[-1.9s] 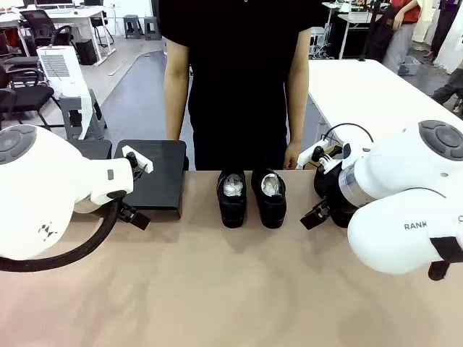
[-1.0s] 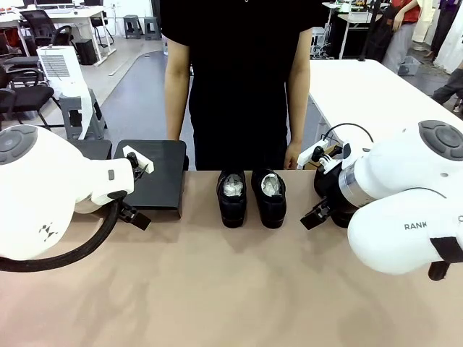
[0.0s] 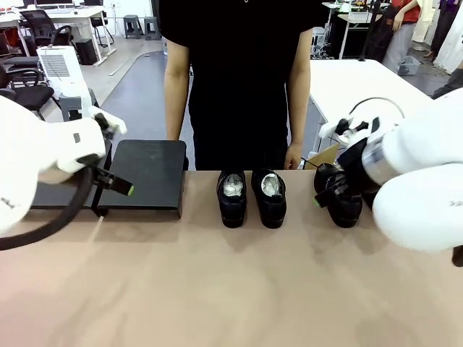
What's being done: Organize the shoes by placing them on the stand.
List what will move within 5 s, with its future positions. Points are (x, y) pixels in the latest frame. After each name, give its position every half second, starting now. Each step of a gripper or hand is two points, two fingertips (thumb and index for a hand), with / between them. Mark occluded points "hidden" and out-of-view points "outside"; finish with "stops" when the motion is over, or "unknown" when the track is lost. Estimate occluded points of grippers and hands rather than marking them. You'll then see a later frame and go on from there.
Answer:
black leather shoe: (231, 198) (231, 198) (231, 198) (231, 198) (231, 198) (228, 194) (232, 150) (237, 107) (242, 64) (243, 54) (244, 44)
hand on the right: (286, 168)/(292, 173) (265, 140)/(270, 153) (244, 135)/(256, 154) (223, 162)/(251, 186) (221, 175)/(250, 195) (218, 173)/(247, 197) (218, 138)/(254, 142) (217, 103)/(260, 87) (216, 68)/(267, 31) (219, 57)/(265, 38) (221, 45)/(264, 45)
robot's left gripper: (129, 190)/(99, 176) (85, 174)/(59, 165) (27, 177)/(9, 172) (36, 178)/(21, 173) (30, 179)/(15, 173) stops
robot's right gripper: (345, 184)/(318, 200) (403, 163)/(375, 164) (457, 167)/(441, 159) (452, 169)/(438, 161) (458, 170)/(442, 161) (458, 170)/(442, 162) (449, 162)/(425, 160) (400, 148)/(367, 157) (383, 180)/(350, 187) (373, 187)/(341, 193) (359, 175)/(327, 182)

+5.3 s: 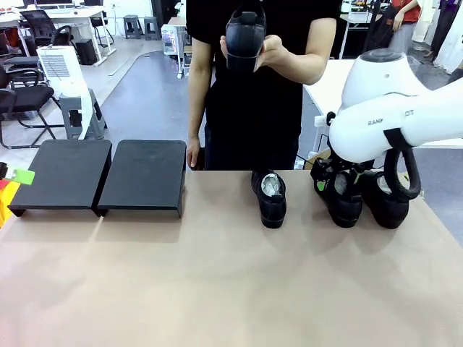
black leather shoe: (338, 195) (338, 195) (338, 195) (338, 195) (339, 196) (348, 194) (356, 194) (353, 206) (324, 234) (289, 256) (267, 270)
black leather shoe: (245, 38) (239, 37) (232, 38) (228, 35) (226, 41) (226, 46) (220, 48) (220, 47) (221, 57) (208, 61) (203, 54)
wooden shoe brush: (198, 162) (195, 115) (191, 36) (202, 32) (203, 34) (214, 24) (222, 12) (236, 16) (239, 31) (226, 45) (218, 48)
hand on the left: (195, 166)/(190, 168) (188, 110)/(188, 110) (181, 17)/(189, 11) (193, 23)/(197, 7) (194, 18)/(201, 9) (203, 13)/(214, 6) (209, 6)/(225, 1) (224, 12)/(246, 9) (231, 22)/(259, 30) (222, 36)/(244, 51) (218, 41)/(235, 56)
hand on the right: (222, 38)/(263, 49) (215, 40)/(257, 50) (207, 43)/(250, 51) (210, 46)/(242, 51) (207, 49)/(245, 52) (206, 53)/(243, 56) (202, 54)/(236, 59) (203, 53)/(237, 58) (205, 61)/(239, 68) (200, 64)/(227, 72) (199, 61)/(212, 73)
robot's right gripper: (353, 180)/(322, 186) (345, 193)/(315, 198) (343, 198)/(322, 201) (336, 201)/(330, 202) (334, 202)/(332, 202) (342, 193)/(340, 194) (348, 200)/(346, 200) (344, 211)/(342, 211) (314, 237)/(312, 237) (279, 264)/(277, 265) (253, 288)/(251, 289)

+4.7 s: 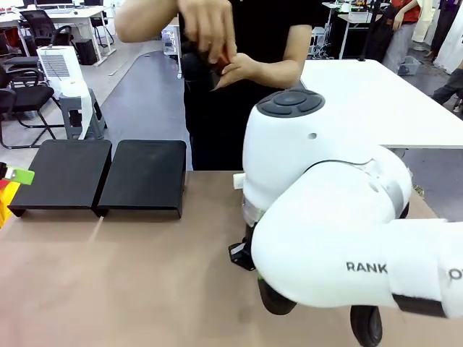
black leather shoe: (277, 263) (260, 275) (248, 282) (244, 283) stops
black leather shoe: (200, 61) (205, 49) (231, 60) (235, 64) (242, 67) (241, 68) (263, 58) (265, 46) (263, 40) (259, 40) (249, 54)
wooden shoe brush: (218, 52) (218, 46) (214, 49) (229, 37) (245, 43) (243, 45) (246, 74) (255, 88) (260, 94) (261, 98) (251, 102)
hand on the left: (217, 45)/(234, 59) (219, 39)/(235, 53) (207, 42)/(214, 33) (225, 31)/(243, 18) (240, 38)/(265, 33) (239, 39)/(263, 37) (243, 61)/(257, 71) (253, 78)/(265, 84) (265, 85)/(273, 94) (270, 90)/(275, 101) (258, 94)/(265, 106)
hand on the right: (197, 65)/(221, 72) (200, 59)/(206, 74) (214, 72)/(243, 80) (214, 73)/(252, 83) (218, 76)/(260, 85) (218, 77)/(259, 87) (236, 61)/(283, 72) (237, 50)/(287, 60) (236, 45)/(282, 55) (233, 45)/(276, 57) (225, 58)/(266, 70)
robot's left gripper: (29, 179)/(16, 173) (29, 179)/(16, 173) (29, 179)/(16, 173) (29, 179)/(16, 173) (29, 179)/(16, 173) (29, 179)/(16, 173) (29, 179)/(16, 173) (29, 179)/(16, 173) (29, 179)/(15, 173) (35, 181)/(21, 174) (116, 199)/(91, 191)
robot's right gripper: (266, 273)/(264, 273) (248, 293)/(246, 293) (234, 297)/(232, 298) (235, 298)/(217, 301) (247, 289)/(208, 294) (251, 288)/(206, 295) (251, 288)/(206, 294) (278, 275)/(231, 285) (403, 254)/(349, 257) (456, 248)/(399, 246) (448, 251)/(391, 251)

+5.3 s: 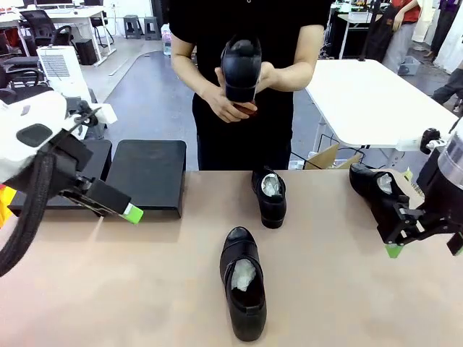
black leather shoe: (241, 69) (231, 139) (227, 167) (223, 189) (221, 195) hidden hidden hidden hidden hidden hidden
wooden shoe brush: (242, 106) (236, 102) (233, 102) (231, 102) (231, 102) (231, 102) (218, 119) hidden hidden hidden hidden
hand on the left: (248, 98)/(257, 109) (246, 93)/(251, 105) (243, 94)/(248, 105) (241, 94)/(246, 106) (240, 94)/(244, 106) (240, 94)/(245, 106) (226, 111)/(229, 122) (211, 129)/(213, 140) (204, 142)/(203, 151) (197, 154)/(193, 163) (192, 155)/(187, 164)
hand on the right: (217, 69)/(258, 80) (210, 142)/(249, 153) (217, 152)/(243, 176) (220, 163)/(238, 194) (218, 169)/(236, 199) (228, 164)/(244, 188) (259, 147)/(270, 165) (283, 143)/(290, 159) (296, 152)/(303, 165) (309, 162)/(315, 172) (308, 163)/(315, 173)
robot's left gripper: (137, 218)/(109, 208) (141, 219)/(111, 210) (202, 256)/(160, 248) (189, 245)/(150, 241) (197, 250)/(156, 245) (294, 249)/(245, 246) (300, 262)/(253, 261) (313, 287)/(266, 286) (302, 286)/(257, 286) (300, 290)/(259, 292) (290, 295)/(270, 296)

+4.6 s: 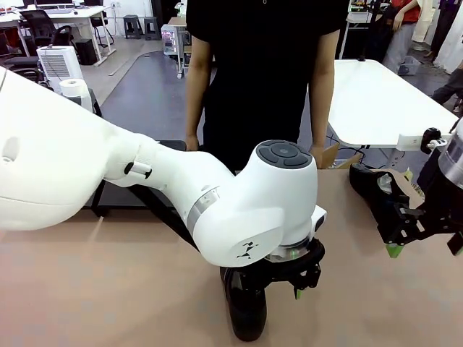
black leather shoe: (244, 283) (247, 283) (224, 281) (200, 278) (161, 261) (102, 214) (92, 203) (85, 178) (96, 158) (124, 160) (122, 168)
black leather shoe: hidden hidden hidden hidden (269, 197) (269, 197) (271, 195) (274, 176) (275, 137) (276, 87) (284, 82)
hand on the right: (311, 163)/(318, 173) (307, 163)/(315, 173) (296, 161)/(310, 176) (285, 158)/(305, 179) (271, 160)/(299, 185) (258, 173)/(291, 201) (257, 172)/(289, 201) (263, 148)/(292, 180) (276, 99)/(297, 144) (256, 93)/(291, 107) (261, 88)/(307, 97)
robot's left gripper: (299, 293)/(262, 294) (287, 296)/(271, 296) (278, 296)/(276, 296) (276, 292)/(274, 292) (189, 287)/(186, 287) (105, 216)/(103, 216) (106, 223)/(104, 222) (93, 177)/(91, 177) (109, 163)/(107, 162) (134, 164)/(132, 163) (131, 174)/(130, 174)

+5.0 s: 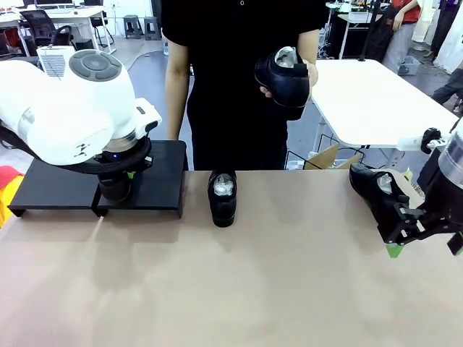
black leather shoe: (284, 82) (281, 77) (276, 71) (267, 66) (259, 61) (257, 69) (255, 73) (251, 69) (247, 58) (246, 53) (226, 61)
wooden shoe brush: hidden hidden (204, 132) (226, 78) (249, 24) (249, 23) (247, 27) (240, 32) (227, 42) (218, 51) (230, 58)
hand on the left: outside outside (202, 135)/(203, 138) (225, 76)/(237, 72) (247, 16)/(271, 6) (246, 14)/(270, 5) (245, 17)/(269, 8) (236, 22)/(256, 12) (218, 32)/(231, 21) (208, 39)/(215, 28) (227, 48)/(240, 54)
hand on the right: (261, 88)/(307, 97) (260, 85)/(302, 94) (256, 80)/(295, 91) (246, 73)/(287, 86) (237, 66)/(278, 82) (235, 69)/(274, 87) (233, 69)/(271, 90) (232, 67)/(264, 88) (232, 66)/(254, 83) (235, 67)/(249, 82) (225, 73)/(232, 89)
robot's left gripper: (131, 174)/(130, 174) (129, 176)/(128, 176) (130, 177)/(128, 177) (136, 178)/(124, 176) (138, 172)/(116, 168) (131, 176)/(107, 173) (135, 174)/(112, 171) (160, 183)/(135, 178) (160, 219)/(134, 213) (164, 226)/(140, 221) (165, 228)/(141, 222)
robot's right gripper: (449, 251)/(392, 250) (449, 251)/(392, 250) (449, 251)/(392, 250) (449, 251)/(392, 250) (449, 251)/(392, 250) (449, 251)/(392, 250) (449, 251)/(392, 250) (449, 251)/(392, 250) (449, 251)/(392, 250) (453, 240)/(399, 242) (438, 202)/(395, 205)

